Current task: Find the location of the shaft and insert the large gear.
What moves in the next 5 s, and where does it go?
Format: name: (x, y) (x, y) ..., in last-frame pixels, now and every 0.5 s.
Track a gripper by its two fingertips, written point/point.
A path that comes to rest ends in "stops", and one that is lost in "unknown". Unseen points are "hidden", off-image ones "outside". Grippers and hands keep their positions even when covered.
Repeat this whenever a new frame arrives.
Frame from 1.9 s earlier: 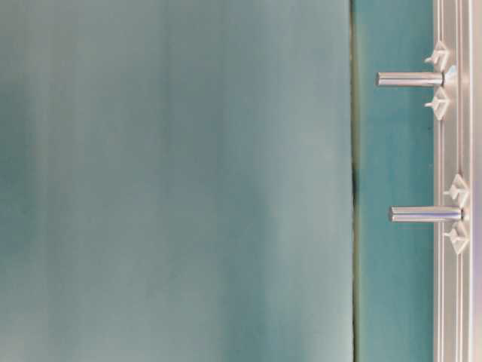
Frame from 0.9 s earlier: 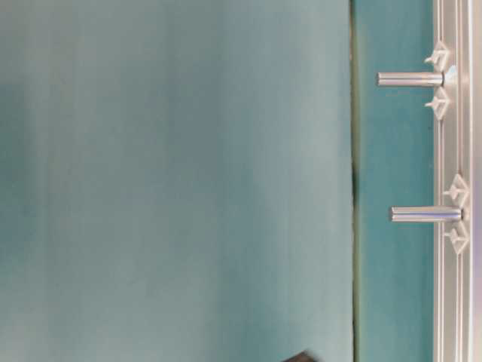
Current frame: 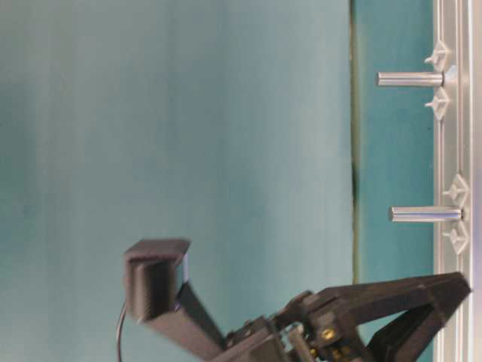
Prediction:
robot's left gripper: (444, 276)/(448, 278) outside outside outside outside outside outside outside outside outside outside

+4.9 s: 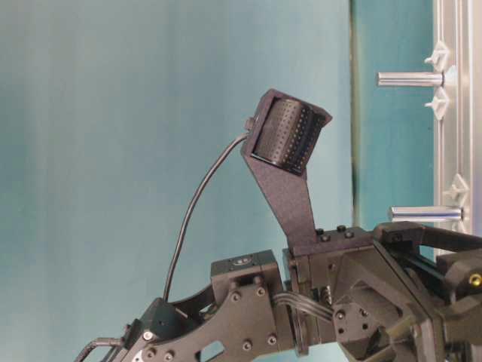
large blue gear: hidden hidden hidden hidden hidden (298, 136) (295, 105) (302, 74) (328, 55) (349, 52) (363, 57)
robot's left gripper: outside outside outside (475, 220)/outside (359, 164)/(397, 186) (254, 118)/(268, 131) (252, 86)/(267, 95) (261, 59)/(279, 63) (289, 43)/(310, 43) (309, 47)/(331, 45) (340, 65)/(367, 65)

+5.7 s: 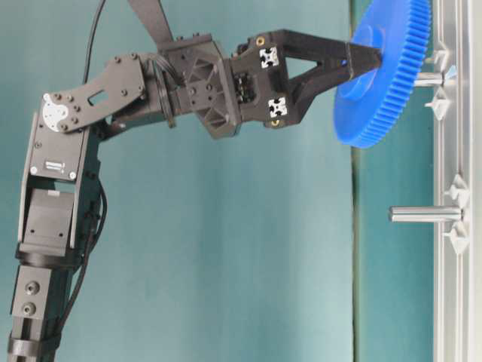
large blue gear: (382, 63) (378, 75) (377, 80) (376, 80) (376, 78) (376, 76) (376, 77) (384, 76) (406, 77) (428, 77) (428, 77)
robot's left gripper: (345, 71)/(371, 70) (342, 94)/(367, 95) (340, 85)/(365, 85) (336, 86)/(361, 84) (337, 77)/(361, 74) (340, 78)/(364, 75) (344, 84)/(368, 80) (340, 79)/(364, 73) (330, 71)/(359, 59) (323, 74)/(350, 62) (322, 71)/(350, 61)

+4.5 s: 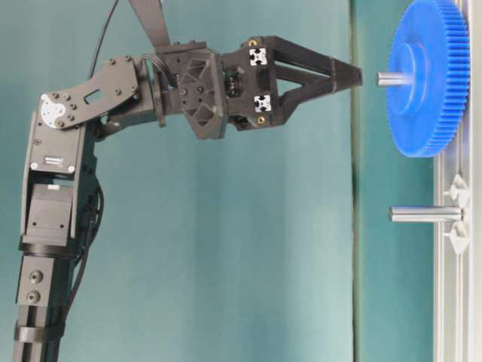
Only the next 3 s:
robot's left gripper: (323, 74)/(350, 62) (322, 71)/(350, 61) (288, 64)/(309, 52) (269, 63)/(285, 48) (277, 68)/(294, 54) stops

